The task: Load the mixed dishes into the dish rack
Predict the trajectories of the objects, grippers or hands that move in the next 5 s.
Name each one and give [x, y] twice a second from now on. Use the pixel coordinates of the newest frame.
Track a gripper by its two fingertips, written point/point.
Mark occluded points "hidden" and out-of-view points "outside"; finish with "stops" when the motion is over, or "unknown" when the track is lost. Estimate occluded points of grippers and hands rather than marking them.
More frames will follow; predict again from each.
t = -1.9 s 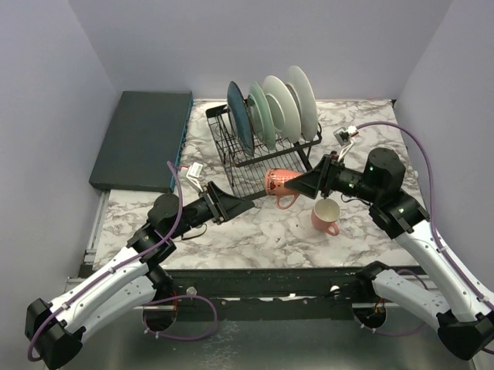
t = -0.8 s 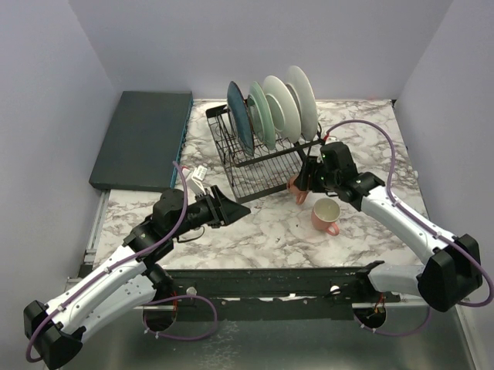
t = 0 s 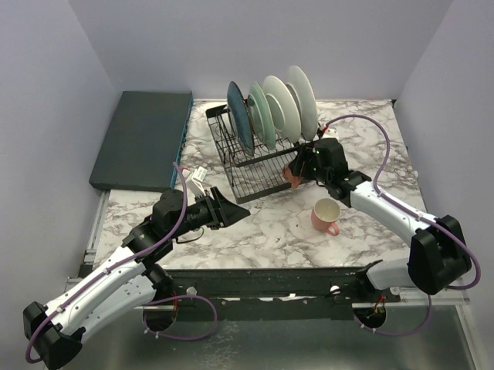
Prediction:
small patterned pink mug: [293, 173] [288, 170] [288, 170] [289, 170] [291, 169] [293, 167] [293, 166] [292, 166] [293, 166] [298, 175] [302, 182]
black wire dish rack with plates: [266, 142] [264, 139] [264, 139] [264, 139] [264, 139] [264, 139] [264, 139] [264, 139] [264, 139] [269, 147] [273, 154]
robot's right gripper: [292, 166]/[306, 167] [287, 165]/[301, 167] [290, 162]/[302, 168] [292, 161]/[303, 169] [296, 159]/[307, 168] [299, 157]/[310, 167] [298, 156]/[308, 165] [293, 157]/[306, 167] [289, 155]/[306, 166] [293, 169]/[313, 176] [307, 186]/[329, 191]

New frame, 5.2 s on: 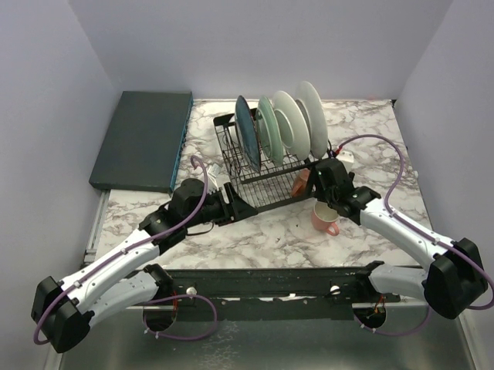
small patterned pink mug: [303, 183] [302, 182] [302, 179] [302, 173] [301, 164] stops
large plain pink mug: [326, 216] [326, 216] [326, 216] [326, 216] [326, 216] [326, 216] [326, 216] [326, 216] [315, 220] [292, 219] [271, 202]
black wire dish rack with plates: [273, 155] [273, 154] [273, 151] [273, 146] [272, 138] stops
robot's left gripper: [246, 214]/[257, 211] [252, 200]/[264, 198] [253, 189]/[265, 187] [258, 175]/[269, 171] [257, 167]/[268, 163] [248, 180]/[259, 176] [290, 211]/[309, 210] [306, 206]/[328, 204] [308, 215]/[308, 215] [277, 222]/[277, 221] [253, 198]/[254, 198]
robot's right gripper: [307, 187]/[330, 192] [312, 189]/[336, 192] [317, 180]/[341, 184] [321, 165]/[344, 171] [319, 156]/[342, 162] [327, 155]/[351, 162] [336, 162]/[361, 169] [343, 171]/[368, 179] [344, 172]/[368, 181] [327, 179]/[347, 183] [303, 194]/[306, 198]

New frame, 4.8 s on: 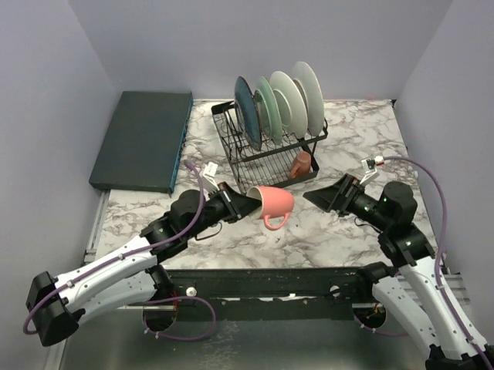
large plain pink mug: [272, 204] [269, 199] [266, 193] [263, 187] [259, 184] [260, 184] [285, 188] [283, 197] [273, 183] [266, 174] [263, 170]
robot's left gripper: [261, 202]/[261, 202] [253, 189]/[253, 189] [257, 184]/[257, 184] [256, 181]/[256, 181] [252, 178]/[252, 178] [245, 177]/[246, 177] [228, 189]/[235, 186] [222, 200]/[235, 197] [219, 201]/[232, 199] stops
robot's right gripper: [306, 192]/[316, 196] [300, 185]/[298, 189] [279, 181]/[274, 184] [268, 178]/[264, 179] [259, 177]/[257, 178] [258, 179]/[259, 179] [285, 181]/[298, 180] [276, 189]/[296, 190] [267, 176]/[286, 179] [259, 163]/[279, 167] [255, 165]/[275, 168]

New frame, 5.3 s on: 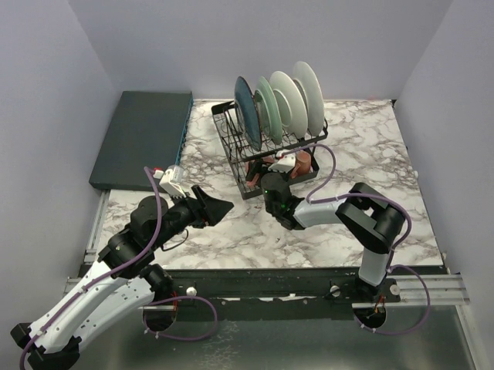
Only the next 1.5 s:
robot's right gripper: [252, 162]/[273, 165] [253, 159]/[277, 165] [252, 159]/[276, 164] [261, 165]/[286, 165]

